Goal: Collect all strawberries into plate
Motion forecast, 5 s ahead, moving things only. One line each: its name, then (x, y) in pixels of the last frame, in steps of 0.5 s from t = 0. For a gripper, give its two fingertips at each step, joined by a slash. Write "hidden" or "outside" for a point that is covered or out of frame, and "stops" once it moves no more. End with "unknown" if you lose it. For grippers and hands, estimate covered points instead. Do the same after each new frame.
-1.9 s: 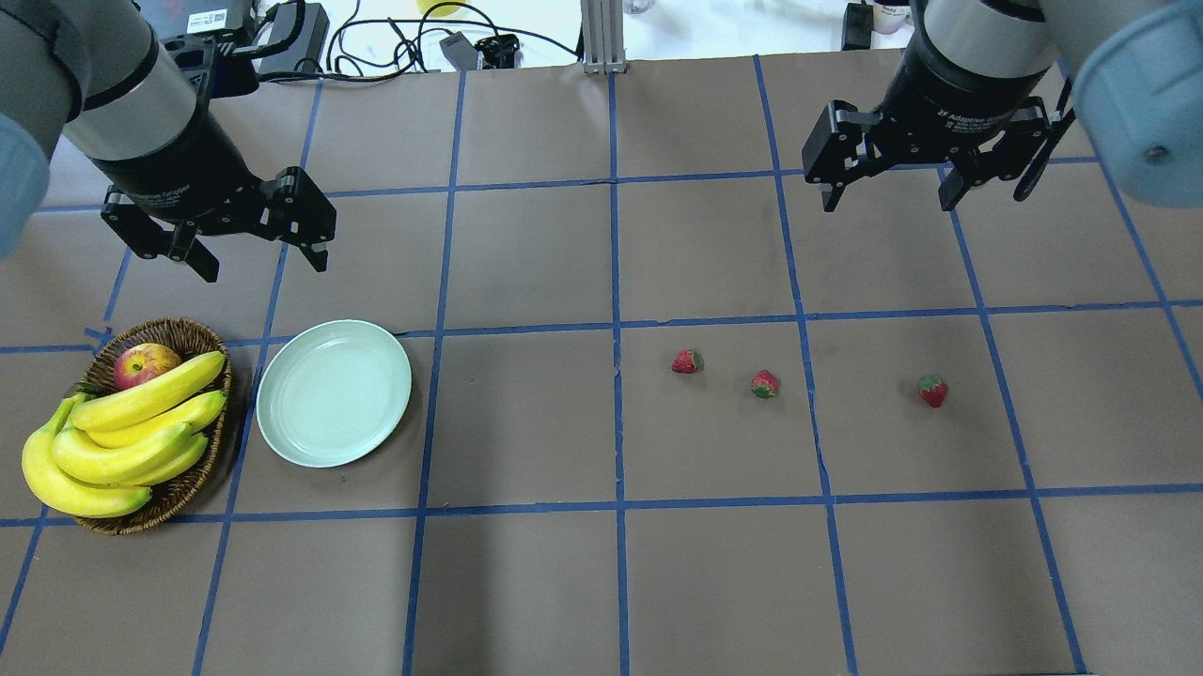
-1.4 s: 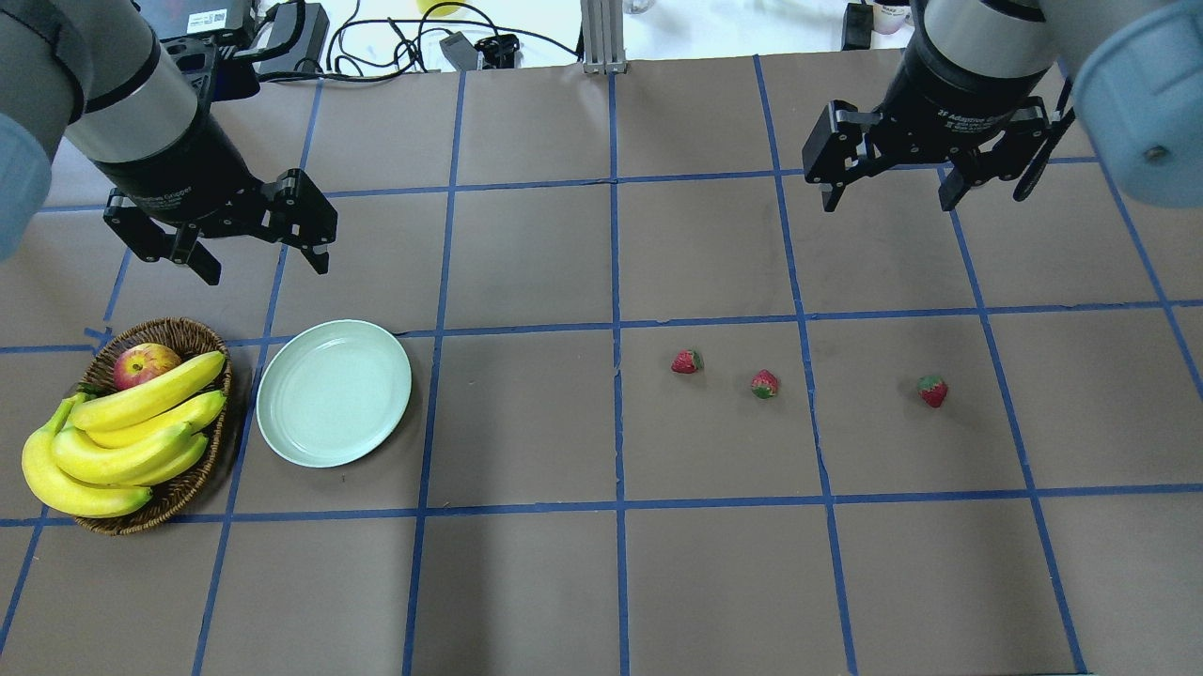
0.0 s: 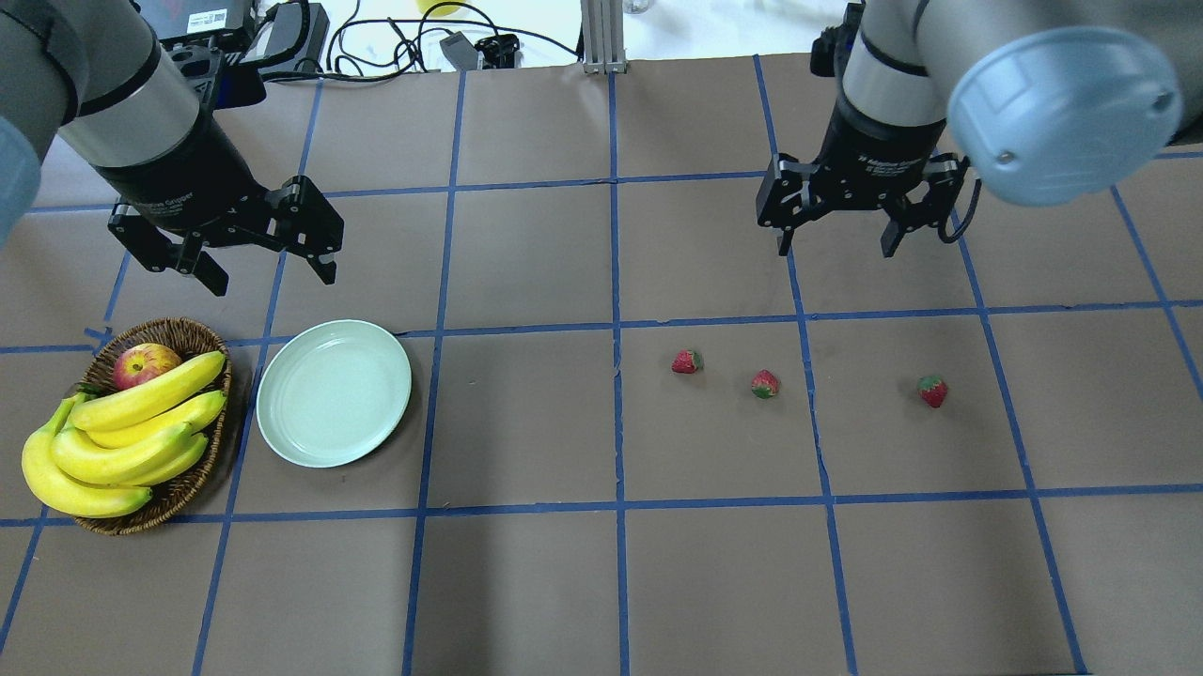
red strawberry: (686, 361) (686, 361) (686, 361) (686, 361) (686, 359) (630, 368) (563, 379) (545, 383) stops
robot's right gripper: (785, 245)/(881, 247) (688, 298)/(763, 304) (664, 338)/(732, 346) (668, 354)/(724, 360) (678, 355)/(702, 358) (630, 350)/(654, 356) (543, 378)/(566, 387) (533, 365)/(566, 376) (573, 319)/(642, 328) (707, 330)/(778, 334) (738, 366)/(805, 373)

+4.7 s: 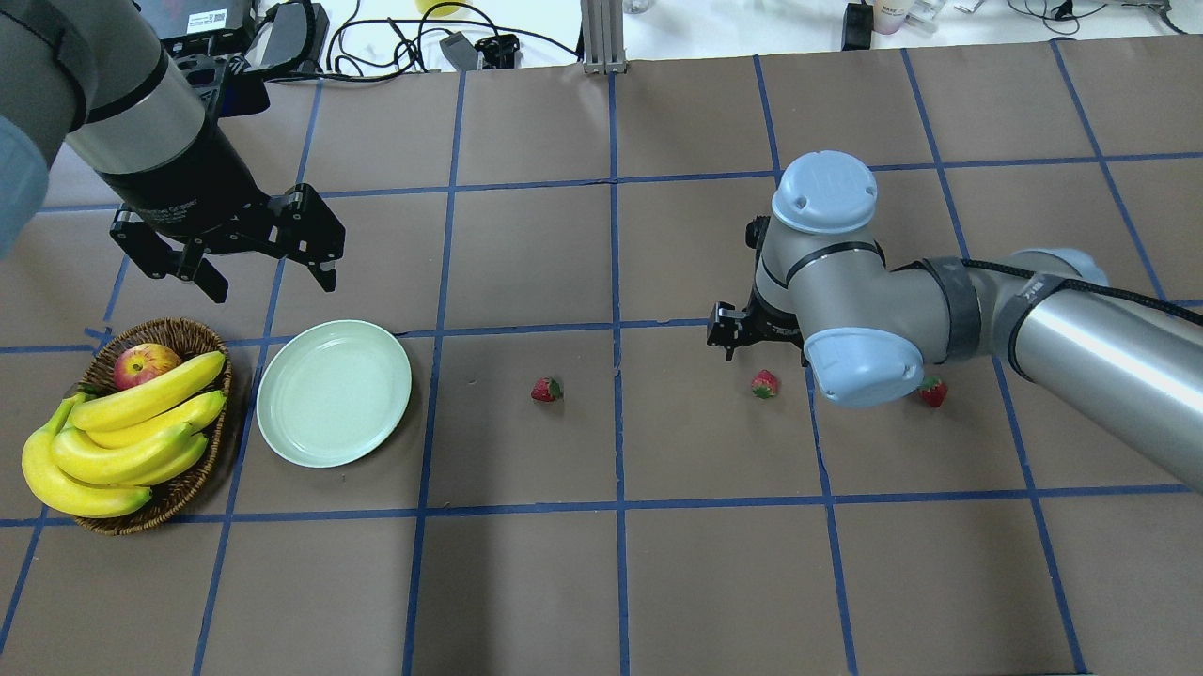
red strawberry: (765, 385) (752, 382) (739, 379) (726, 376) (571, 405) (560, 413) stops
robot's right gripper: (733, 347)/(803, 353) (739, 373)/(803, 380) (755, 375)/(779, 378) (655, 374)/(678, 381) (563, 399)/(585, 407) (547, 396)/(591, 412) (556, 368)/(623, 387) (685, 337)/(757, 347) (817, 344)/(894, 345) (899, 370)/(976, 367) (914, 395)/(986, 390)

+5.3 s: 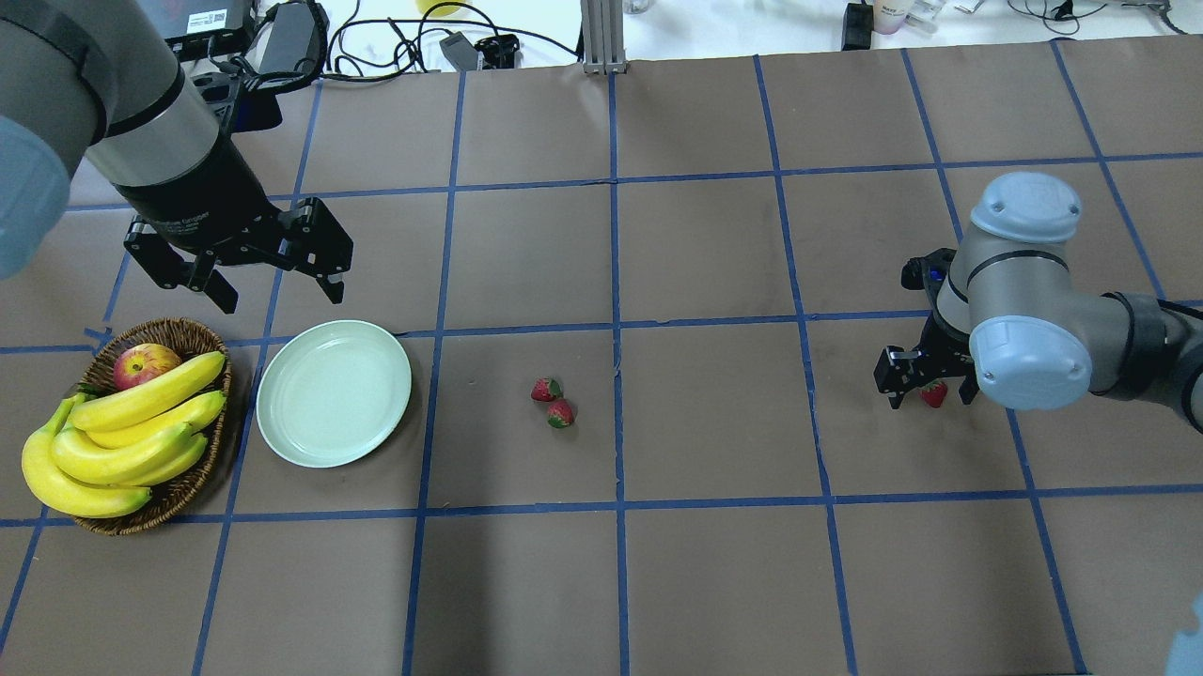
red strawberry: (932, 391) (932, 391) (926, 389) (879, 364) (785, 349) (617, 347) (523, 349) (508, 390) (515, 378) (523, 358) (528, 343)
robot's right gripper: (900, 396)/(966, 393) (893, 388)/(955, 385) (913, 388)/(939, 386) (910, 370)/(936, 368) (771, 334)/(797, 335) (592, 322)/(616, 329) (494, 361)/(519, 369) (500, 382)/(524, 388) (505, 380)/(536, 388) (503, 376)/(551, 387) (530, 337)/(588, 348)

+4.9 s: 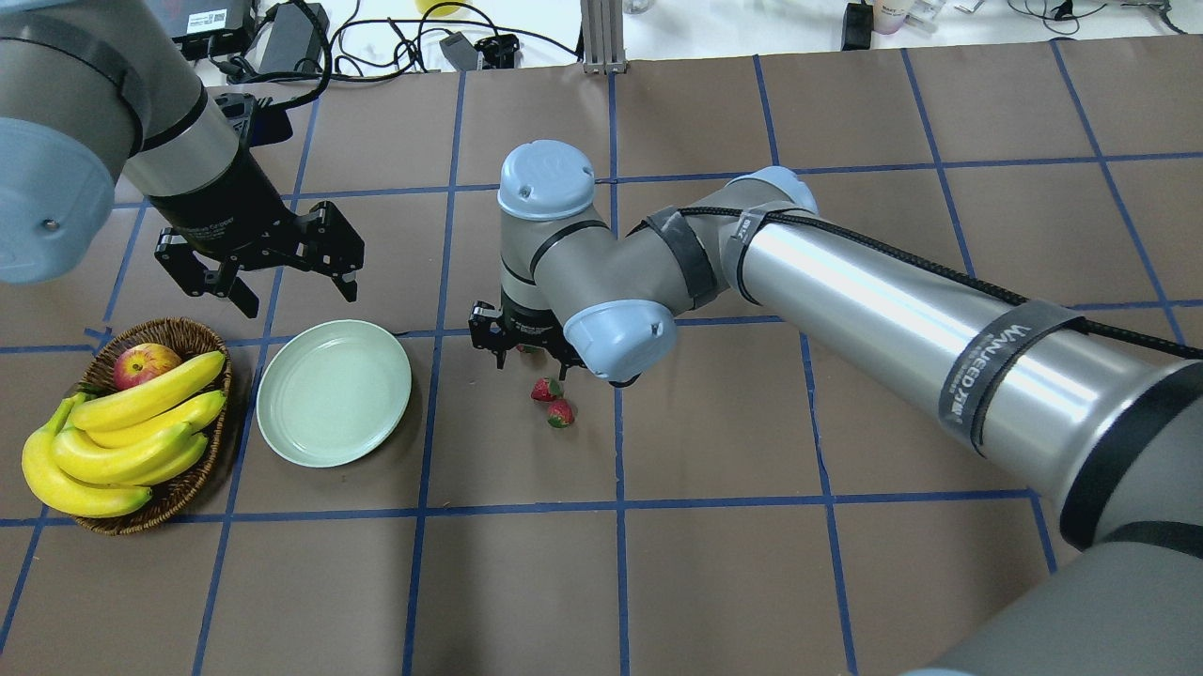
red strawberry: (528, 344) (528, 343) (527, 342) (526, 342) (526, 342) (526, 342) (526, 342) (523, 316) (430, 284) (336, 300) (297, 345)
robot's left gripper: (261, 312)/(350, 294) (269, 308)/(355, 291) (348, 290)/(426, 276) (438, 308)/(508, 292) (464, 326)/(528, 307) (487, 337)/(545, 319) (502, 341)/(543, 329) (514, 326)/(535, 320) (434, 273)/(457, 270) (310, 300)/(334, 300) (288, 366)/(311, 366)
robot's right gripper: (512, 356)/(566, 367) (624, 286)/(694, 293) (768, 226)/(860, 226) (803, 168)/(909, 166) (812, 165)/(921, 163) (820, 172)/(931, 169) (821, 172)/(933, 170) (826, 176)/(940, 173) stops

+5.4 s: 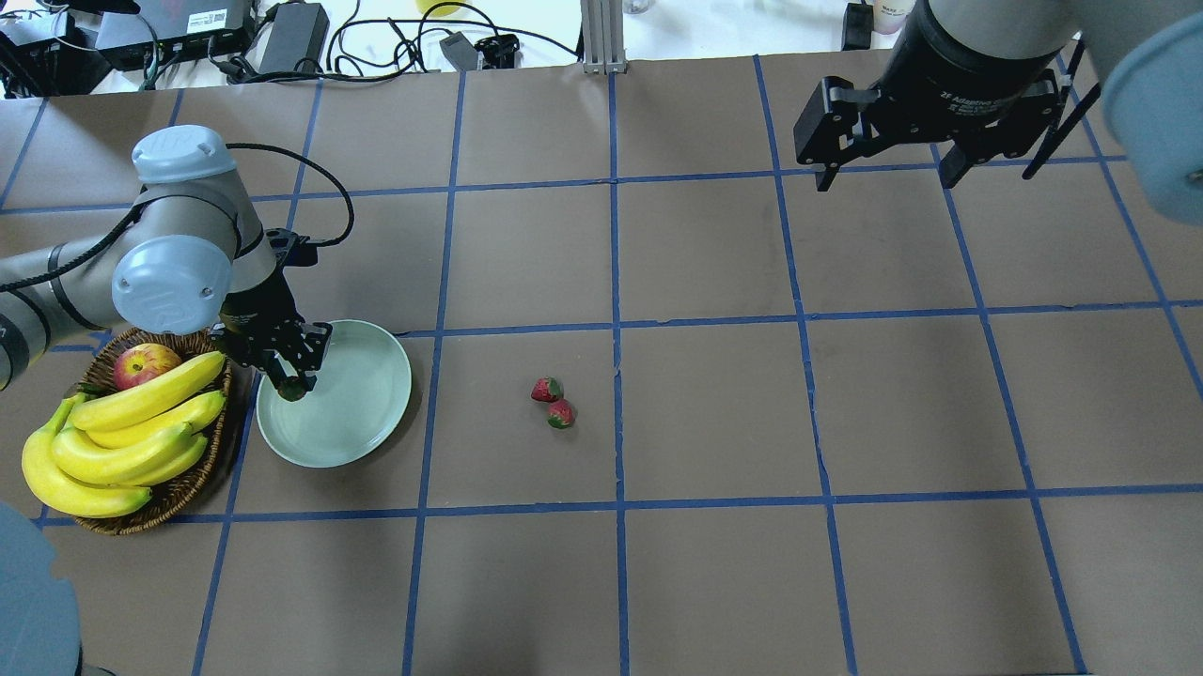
red strawberry: (547, 391) (547, 391) (547, 391) (547, 391) (547, 391) (547, 391) (547, 391) (546, 383) (541, 361) (524, 343) (423, 350)
red strawberry: (291, 387) (289, 401) (288, 412) stops
robot's left gripper: (287, 391)/(310, 391) (272, 376)/(322, 376) (332, 332)/(400, 319) (455, 339)/(521, 315) (508, 367)/(570, 341) (512, 392)/(573, 367) (519, 400)/(572, 378) (533, 399)/(564, 386) (535, 383)/(560, 374) (478, 320)/(504, 311) (327, 323)/(355, 319)

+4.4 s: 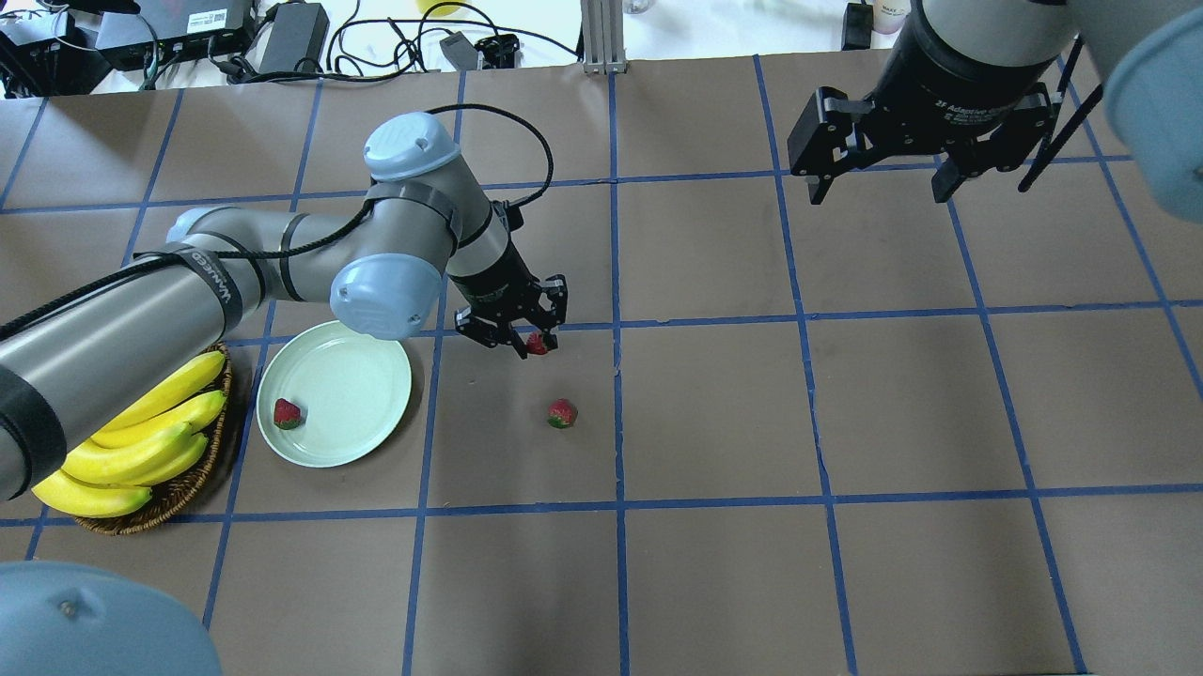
red strawberry: (538, 342) (436, 349) (334, 357) (312, 359) stops
robot's left gripper: (494, 326)/(520, 317) (344, 317)/(371, 312) (298, 369)/(326, 366) (303, 375)/(332, 372) (298, 355)/(365, 345) (409, 333)/(476, 323) (509, 366)/(573, 355) (521, 403)/(584, 395) (526, 412)/(584, 403) (534, 416)/(580, 410) (547, 411)/(571, 407)

